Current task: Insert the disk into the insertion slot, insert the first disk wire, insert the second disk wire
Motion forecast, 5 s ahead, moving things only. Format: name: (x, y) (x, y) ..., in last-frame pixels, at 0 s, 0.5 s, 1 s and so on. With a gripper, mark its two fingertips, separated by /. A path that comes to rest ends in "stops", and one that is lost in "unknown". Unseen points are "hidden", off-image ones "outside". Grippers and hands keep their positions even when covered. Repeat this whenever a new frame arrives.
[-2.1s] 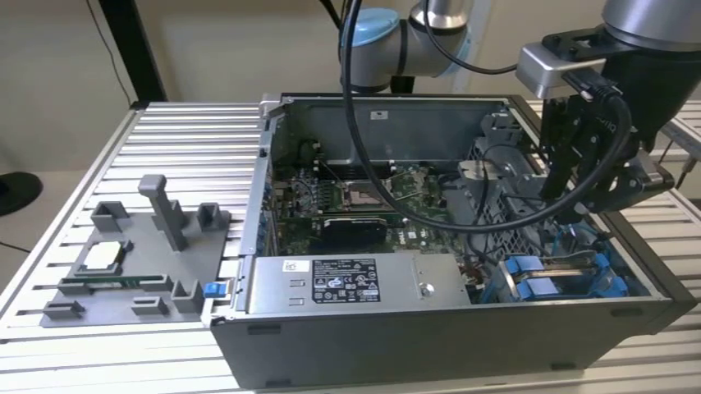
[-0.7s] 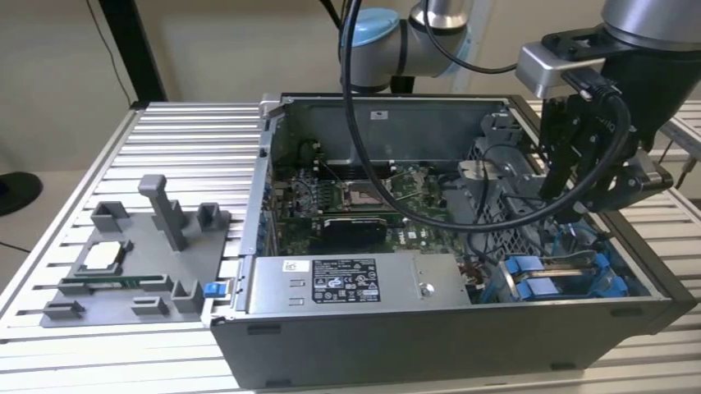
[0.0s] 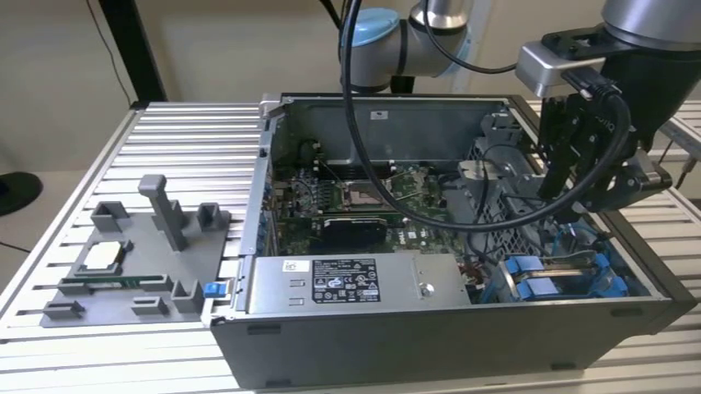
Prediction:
black disk cable with blue connector: (532, 214) (532, 214) (533, 215) (534, 215) (534, 215) (535, 215) (537, 216) (542, 217) (546, 217) stops
gripper: (544, 172)/(592, 230) (561, 207)/(561, 207) (561, 207)/(561, 207) (561, 207)/(561, 207) (563, 208)/(563, 208) (571, 213)/(571, 213) (579, 219)/(579, 219) (584, 224)/(584, 224) (587, 229)/(587, 229) (592, 232)/(592, 232) (593, 232)/(593, 232)

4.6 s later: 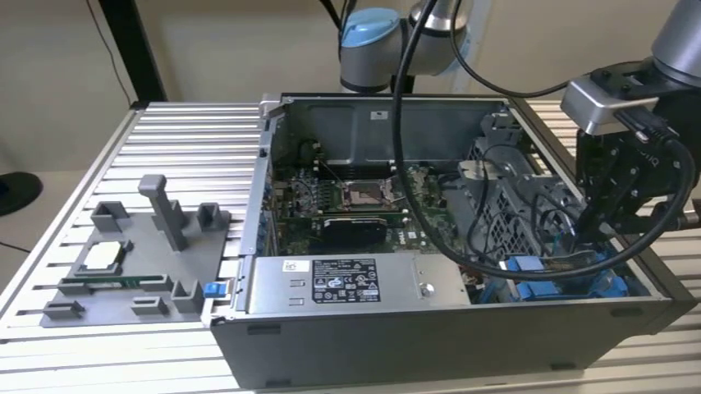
gripper: (592, 232)/(592, 232) (593, 232)/(593, 232) (593, 232)/(593, 232) (593, 233)/(593, 233) (593, 235)/(593, 235) (592, 238)/(592, 238) (589, 240)/(589, 240) (587, 243)/(587, 243) (587, 246)/(587, 246) stops

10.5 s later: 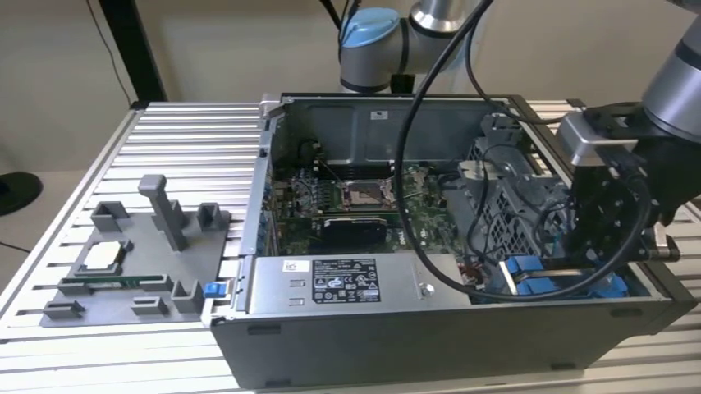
gripper: (578, 246)/(589, 264) (570, 220)/(608, 283) (572, 216)/(611, 279) (576, 209)/(616, 273) (582, 200)/(624, 264) (588, 191)/(632, 255) (589, 190)/(633, 254) (595, 190)/(640, 254) (603, 191)/(650, 255) stops

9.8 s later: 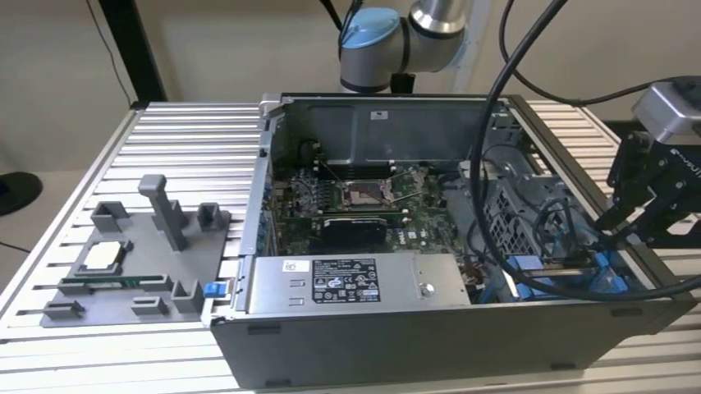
gripper: (601, 197)/(644, 264) (599, 193)/(640, 260) (608, 228)/(608, 228) (607, 226)/(607, 226) (608, 222)/(608, 222) (609, 219)/(609, 219) (600, 181)/(639, 249) (605, 185)/(645, 254) (614, 196)/(657, 269) (613, 198)/(654, 271) (611, 198)/(651, 270)

